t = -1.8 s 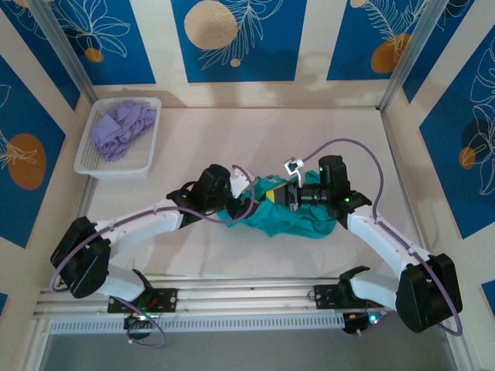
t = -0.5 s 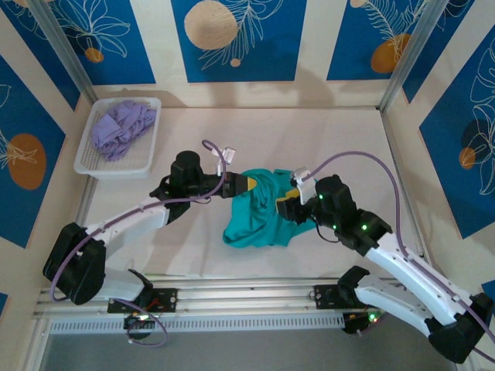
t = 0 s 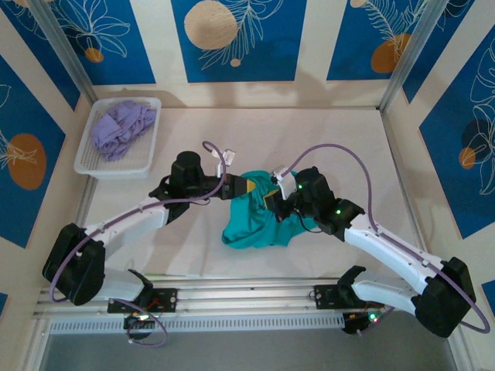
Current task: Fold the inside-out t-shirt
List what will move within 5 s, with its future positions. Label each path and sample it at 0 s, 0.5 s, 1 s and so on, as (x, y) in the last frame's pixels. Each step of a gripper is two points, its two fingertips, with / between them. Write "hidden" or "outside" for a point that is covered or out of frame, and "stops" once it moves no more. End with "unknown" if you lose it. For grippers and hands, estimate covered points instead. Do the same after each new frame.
robot's left gripper: (254, 185)/(254, 185) (223, 174)/(234, 175) (235, 185)/(244, 193) (250, 191)/(255, 198) (256, 188)/(259, 193) (259, 191)/(259, 191) (259, 180)/(259, 180) (259, 180)/(259, 180) (238, 175)/(248, 177) (247, 192)/(252, 195) (252, 188)/(252, 188)
robot's right gripper: (265, 197)/(265, 197) (265, 188)/(265, 187) (265, 188)/(265, 187) (267, 188)/(267, 188) (267, 189)/(267, 189) (267, 189)/(267, 189) (269, 188)/(277, 184) (257, 192)/(262, 189) (265, 183)/(265, 183) (270, 182)/(270, 182) (277, 179)/(278, 179)

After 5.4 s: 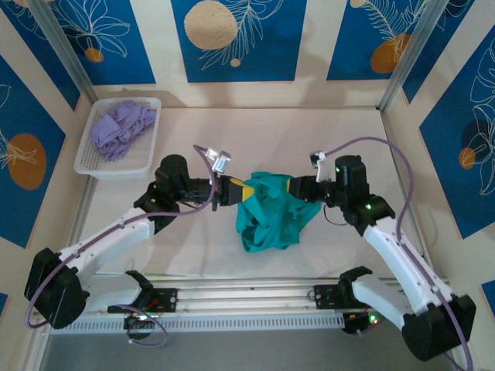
teal t-shirt: (274, 209) (273, 211) (271, 212) (271, 211) (271, 210) (269, 211) (264, 215) stops
robot's left gripper: (253, 190)/(253, 190) (252, 191)/(252, 191) (251, 190)/(251, 190) (230, 174)/(236, 176) (233, 180)/(245, 188) (253, 183)/(254, 183) (257, 195)/(257, 195) (254, 188)/(254, 188) (254, 188)/(254, 188) (246, 183)/(250, 188) (228, 172)/(233, 174)
robot's right gripper: (288, 182)/(295, 181) (268, 204)/(274, 198) (263, 190)/(263, 190) (269, 178)/(269, 178) (267, 175)/(267, 175) (279, 174)/(279, 174) (276, 173)/(280, 173) (270, 192)/(274, 187) (259, 192)/(260, 190) (264, 186)/(264, 186) (253, 175)/(254, 174)

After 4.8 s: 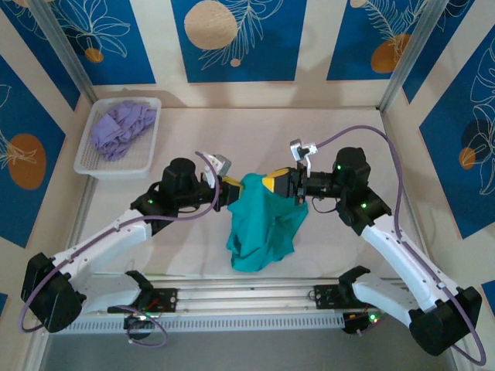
robot's left gripper: (238, 184)/(242, 187) (215, 168)/(226, 174) (248, 181)/(249, 182) (241, 181)/(241, 181) (242, 186)/(242, 186) (241, 185)/(241, 185) (213, 164)/(225, 169) (227, 164)/(243, 176) (239, 165)/(239, 165) (239, 176)/(239, 176) (238, 174)/(238, 174)
robot's right gripper: (263, 180)/(263, 180) (249, 167)/(250, 166) (247, 165)/(248, 165) (263, 179)/(271, 165) (253, 181)/(258, 170) (253, 168)/(254, 168) (256, 164)/(256, 164) (253, 170)/(253, 170) (255, 170)/(255, 170) (259, 169)/(261, 168) (253, 184)/(263, 178)

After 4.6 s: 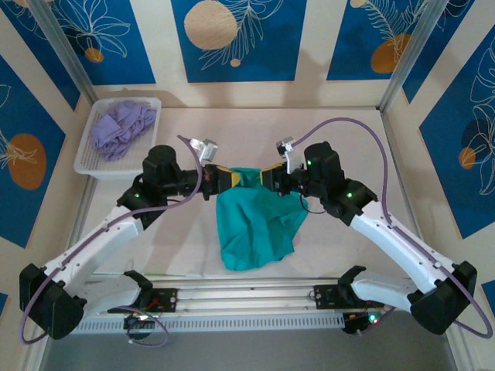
teal t-shirt: (258, 216) (258, 215) (259, 214) (259, 215) (260, 216) (261, 215) (261, 214) (259, 215) (258, 216) (261, 214) (266, 209)
robot's left gripper: (239, 175)/(239, 175) (238, 173)/(238, 173) (227, 168)/(230, 169) (218, 171)/(224, 176) (233, 173)/(238, 180) (250, 185)/(254, 194) (241, 174)/(247, 179) (249, 178)/(250, 178) (243, 170)/(243, 170) (244, 169)/(244, 169) (249, 177)/(252, 181)
robot's right gripper: (260, 173)/(266, 171) (250, 182)/(257, 179) (249, 176)/(249, 176) (249, 173)/(249, 172) (250, 172)/(250, 172) (252, 168)/(252, 167) (254, 166)/(254, 166) (254, 167)/(254, 167) (254, 180)/(263, 174) (252, 182)/(254, 181) (263, 173)/(264, 173)

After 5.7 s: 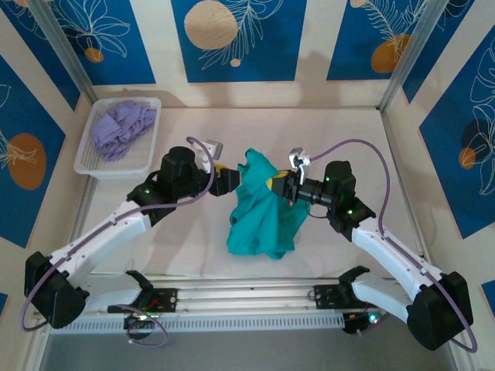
teal t-shirt: (266, 208) (265, 207) (262, 210) (258, 213) (259, 212) (261, 211) (264, 213) (265, 213) (265, 215) stops
robot's left gripper: (226, 169)/(240, 173) (245, 164)/(245, 164) (247, 158)/(247, 158) (244, 164)/(244, 164) (244, 167)/(244, 167) (227, 157)/(227, 157) (232, 168)/(233, 169) (234, 178)/(235, 178) (233, 176)/(233, 176) (242, 185)/(244, 187) (233, 172)/(244, 181)
robot's right gripper: (266, 177)/(266, 177) (268, 180)/(268, 180) (268, 188)/(272, 185) (273, 188)/(280, 178) (266, 176)/(269, 172) (277, 179)/(277, 178) (279, 173)/(279, 173) (279, 174)/(279, 173) (280, 174)/(281, 174) (273, 176)/(274, 175) (274, 179)/(274, 178)

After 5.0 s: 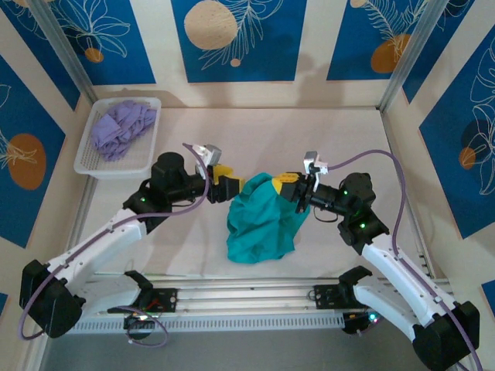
teal t-shirt: (265, 219) (266, 220) (267, 222) (273, 222) (273, 222) (278, 224) (271, 206) (257, 176) (257, 175) (262, 181) (267, 187)
robot's left gripper: (233, 172)/(244, 181) (249, 175)/(257, 184) (274, 178)/(274, 178) (325, 203)/(331, 208) (236, 195)/(250, 198) (231, 222)/(245, 220) (248, 210)/(249, 210) (234, 162)/(246, 172) (225, 195)/(243, 205) (246, 194)/(247, 194) (269, 165)/(269, 165)
robot's right gripper: (274, 179)/(274, 179) (271, 182)/(272, 181) (277, 186)/(284, 179) (326, 160)/(342, 161) (301, 176)/(317, 177) (268, 187)/(284, 186) (268, 176)/(269, 176) (290, 130)/(291, 130) (298, 193)/(299, 193) (306, 189)/(306, 189) (309, 183)/(319, 184)

